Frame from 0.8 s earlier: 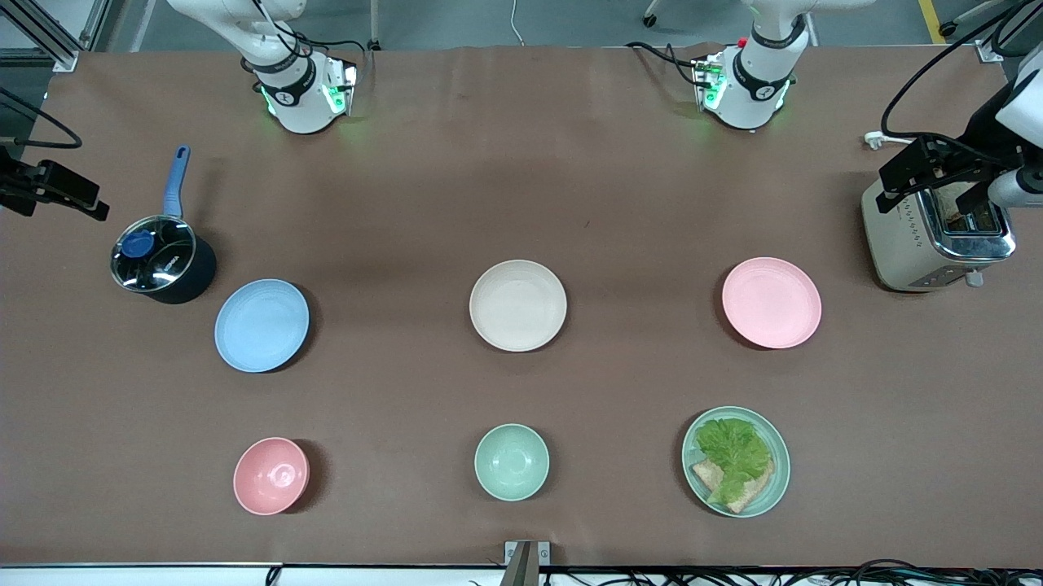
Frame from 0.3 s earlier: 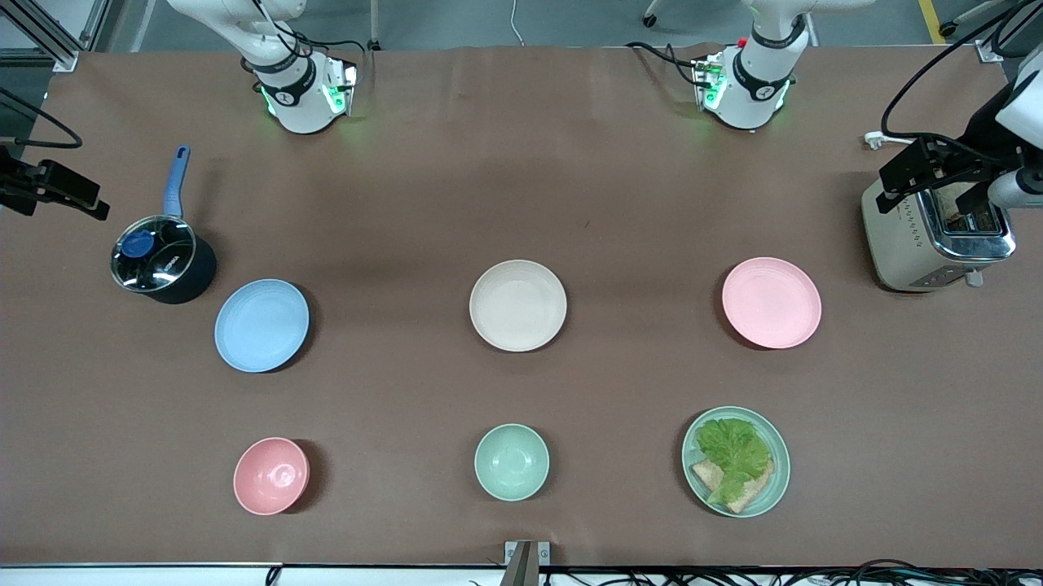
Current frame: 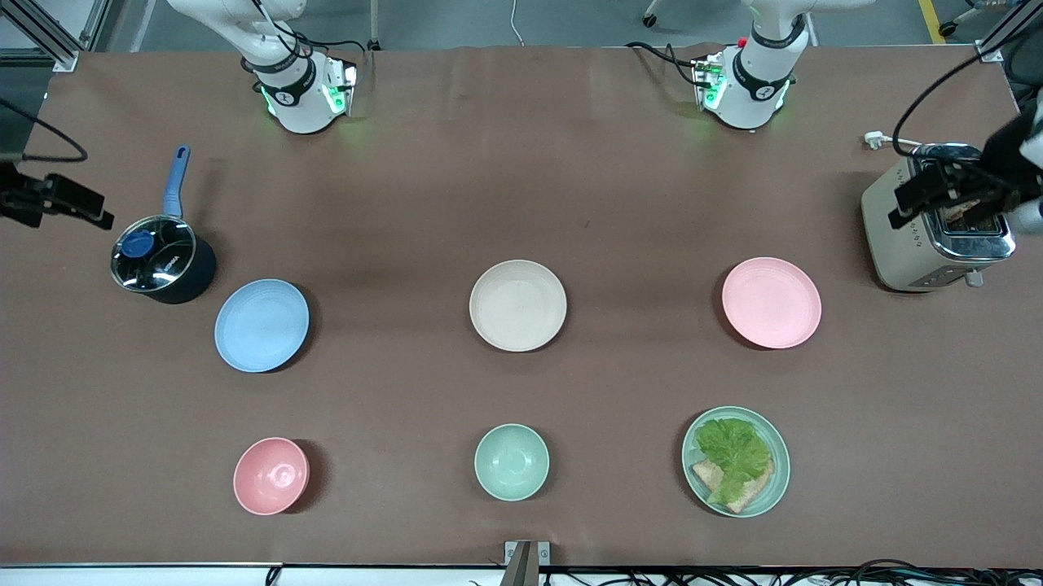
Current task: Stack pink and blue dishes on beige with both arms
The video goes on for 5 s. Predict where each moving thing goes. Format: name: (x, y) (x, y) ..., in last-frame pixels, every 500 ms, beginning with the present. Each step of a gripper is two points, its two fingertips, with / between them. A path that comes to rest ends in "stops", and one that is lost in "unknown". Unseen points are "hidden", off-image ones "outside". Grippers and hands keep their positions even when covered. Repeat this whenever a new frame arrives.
blue plate: (262, 326) (262, 326) (262, 326) (262, 326) (263, 325) (262, 322) (246, 321) (250, 320) (297, 314) (366, 307) (436, 300)
pink plate: (771, 303) (771, 303) (771, 303) (771, 303) (771, 304) (758, 306) (670, 271) (577, 272) (526, 292) (516, 303) (518, 306)
robot's left gripper: (894, 224)/(961, 223) (857, 295)/(909, 303) (824, 311)/(865, 327) (796, 312)/(828, 329) (805, 317)/(813, 321) (818, 324)/(820, 325) (743, 286)/(745, 287) (612, 272)/(614, 272) (568, 297)/(570, 298) (555, 304)/(565, 305) (578, 290)/(623, 293)
robot's right gripper: (41, 222)/(106, 224) (106, 290)/(150, 293) (164, 320)/(193, 316) (208, 321)/(228, 316) (221, 318)/(235, 315) (232, 318)/(233, 318) (219, 317)/(220, 317) (192, 305)/(193, 306) (257, 296)/(259, 297) (307, 297)/(309, 297) (385, 288)/(387, 289)

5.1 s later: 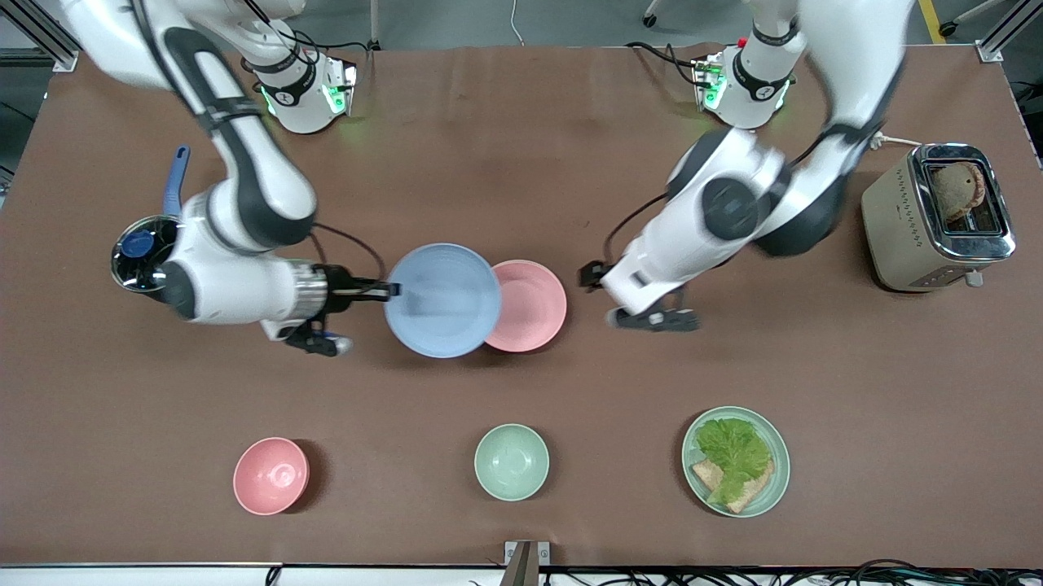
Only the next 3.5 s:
blue plate: (443, 300) (486, 307) (516, 310) stops
robot's left gripper: (589, 287)/(637, 291) (734, 265)/(796, 262) (836, 199)/(905, 194) (867, 183)/(937, 178) (883, 200)/(953, 198) (882, 207)/(952, 205) (873, 205)/(944, 207) (873, 203)/(944, 205)
robot's right gripper: (396, 289)/(399, 289) (464, 295)/(466, 295) (474, 296)/(476, 297) (478, 289)/(481, 289) (469, 287)/(477, 288) (421, 295)/(457, 297) (215, 280)/(265, 288) (45, 228)/(109, 234)

